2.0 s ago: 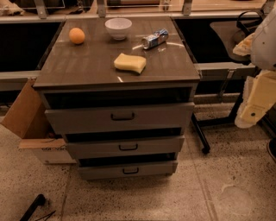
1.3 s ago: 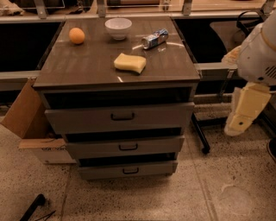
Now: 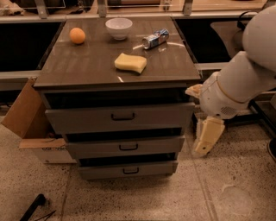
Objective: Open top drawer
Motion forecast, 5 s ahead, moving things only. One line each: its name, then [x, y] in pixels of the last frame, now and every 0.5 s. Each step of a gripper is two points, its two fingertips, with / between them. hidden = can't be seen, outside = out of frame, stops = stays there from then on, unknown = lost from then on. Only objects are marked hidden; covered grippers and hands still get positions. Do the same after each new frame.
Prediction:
grey drawer with black handle: [120, 112] [120, 112] [120, 112] [120, 112] [120, 112] [120, 112] [120, 112] [120, 112] [120, 116] [120, 121] [120, 125]
robot gripper with yellow fingers: [186, 92]/[197, 155] [170, 96]/[180, 151] [160, 98]/[166, 151] [157, 100]/[164, 149] [154, 100]/[163, 147] [153, 99]/[162, 145] [150, 98]/[160, 142] [148, 100]/[158, 139] [149, 108]/[156, 133] [151, 117]/[155, 131] [153, 126]/[157, 137]

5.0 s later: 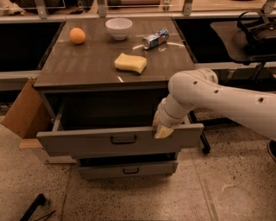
grey drawer with black handle: [120, 125] [120, 126] [120, 127] [120, 127] [120, 127] [120, 127] [120, 128] [120, 132] [120, 137] stops
robot gripper with yellow fingers: [153, 126]/[157, 137] [154, 128]/[157, 139] [153, 128]/[158, 143] [152, 127]/[160, 149] [150, 115]/[164, 161] [150, 120]/[166, 167] [151, 128]/[166, 171] [152, 135]/[163, 164] [154, 142]/[159, 157] [155, 146]/[160, 159] [155, 146]/[160, 159]

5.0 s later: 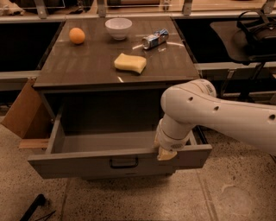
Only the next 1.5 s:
robot gripper with yellow fingers: [155, 146]/[160, 159] [157, 134]/[167, 163] [159, 122]/[175, 167] [160, 114]/[180, 170]

